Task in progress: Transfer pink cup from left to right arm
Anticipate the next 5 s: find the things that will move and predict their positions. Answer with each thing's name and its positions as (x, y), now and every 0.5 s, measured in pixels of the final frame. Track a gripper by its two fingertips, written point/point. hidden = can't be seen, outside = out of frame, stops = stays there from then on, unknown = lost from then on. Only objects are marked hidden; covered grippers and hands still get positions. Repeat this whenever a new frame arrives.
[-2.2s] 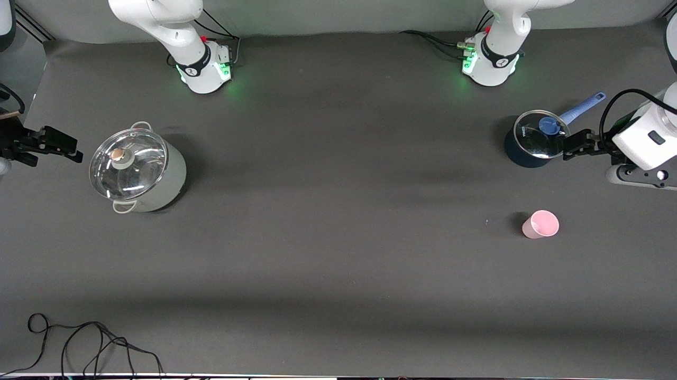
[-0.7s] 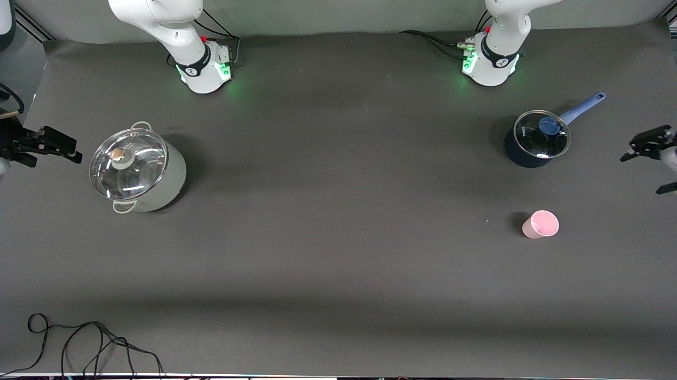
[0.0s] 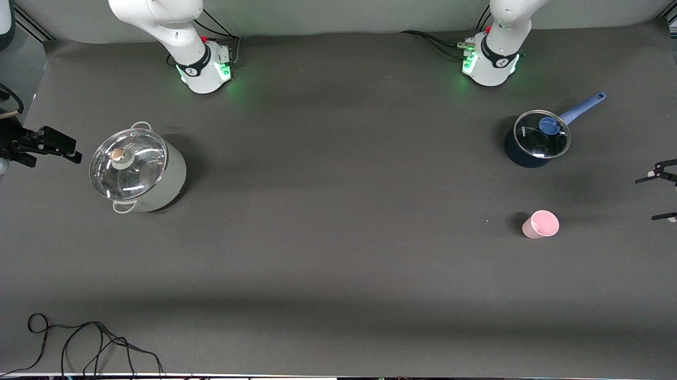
pink cup: (541, 224) (541, 224) (541, 224) (541, 224) (540, 224) (533, 229) (477, 242) (396, 255) (330, 247) (276, 235) (255, 216)
robot's left gripper: (636, 184)/(651, 218) (591, 202)/(602, 231) (561, 203)/(570, 230) (548, 208)/(556, 236) (530, 215)/(538, 242) (517, 223)/(523, 243) (464, 233)/(466, 254) (378, 250)/(380, 271) (318, 245)/(322, 268) (255, 226)/(263, 250) (228, 202)/(237, 226)
robot's right gripper: (37, 163)/(78, 160) (36, 163)/(78, 160) (35, 163)/(77, 160) (35, 163)/(77, 160) (34, 163)/(76, 160) (34, 163)/(76, 160) (33, 163)/(75, 160) (31, 162)/(73, 160) (30, 163)/(72, 160) (21, 150)/(54, 162) (57, 130)/(79, 153)

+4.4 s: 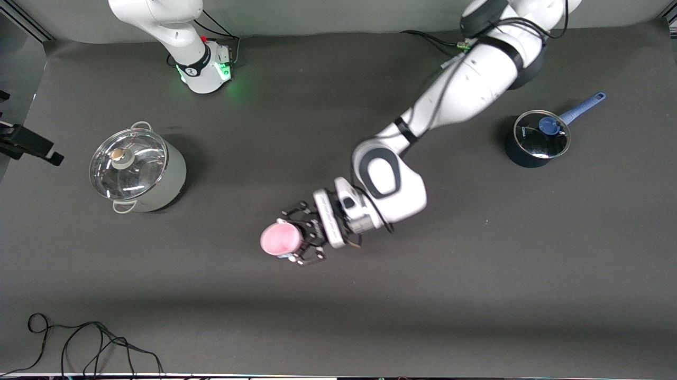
pink cup: (281, 240) (261, 221) (240, 202) (238, 202) (239, 203) (239, 204) (240, 204) (240, 204) (240, 204) (238, 205) (219, 221)
robot's left gripper: (270, 233)/(277, 258) (232, 206)/(241, 231) (224, 198)/(234, 222) (225, 199)/(235, 223) (225, 199)/(235, 223) (226, 200)/(236, 224) (226, 201)/(237, 225) (226, 201)/(237, 225) (226, 200)/(236, 224) (227, 202)/(237, 226) (234, 206)/(248, 240)
robot's right gripper: (23, 157)/(60, 162) (45, 130)/(67, 154) (94, 130)/(113, 154) (166, 141)/(187, 169) (200, 159)/(224, 186) (208, 165)/(232, 192) (214, 175)/(237, 202) (220, 182)/(237, 203) (231, 193)/(231, 194) (231, 194)/(232, 195) (225, 205)/(225, 206)

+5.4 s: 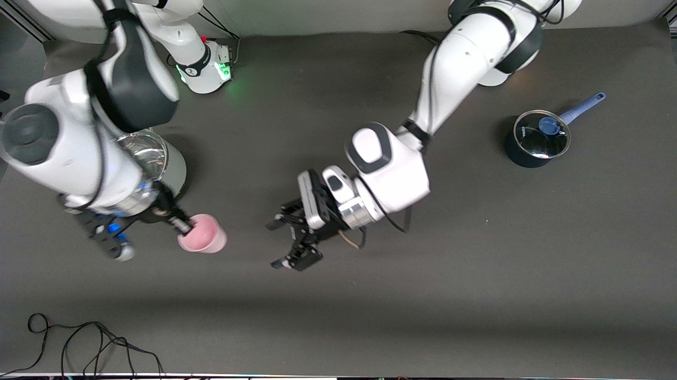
pink cup: (202, 234) (157, 237) (113, 240) (97, 248) (133, 253) (145, 263) stops
robot's left gripper: (268, 229)/(272, 265) (341, 187)/(339, 226) (387, 142)/(409, 176) (420, 167)/(462, 176) (501, 181)/(546, 177) (576, 188)/(620, 172) (597, 183)/(639, 172) (613, 179)/(660, 182) (603, 173)/(647, 176) (577, 158)/(619, 163) (566, 154)/(608, 158)
robot's right gripper: (188, 224)/(189, 225) (74, 242)/(75, 242) (25, 232)/(26, 232) (80, 250)/(81, 250) (117, 256)/(117, 256) (130, 266)/(131, 265) (130, 269)/(137, 267) (112, 271)/(139, 264) (79, 256)/(112, 250) (34, 212)/(73, 209) (43, 178)/(84, 176)

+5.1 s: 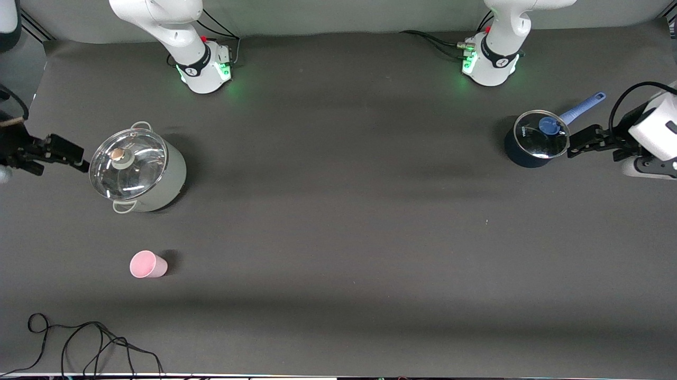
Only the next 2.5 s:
robot's left gripper: (570, 154)/(612, 158) (578, 155)/(620, 158) (578, 155)/(620, 158) (578, 157)/(620, 159) (585, 157)/(630, 159) (584, 157)/(629, 159)

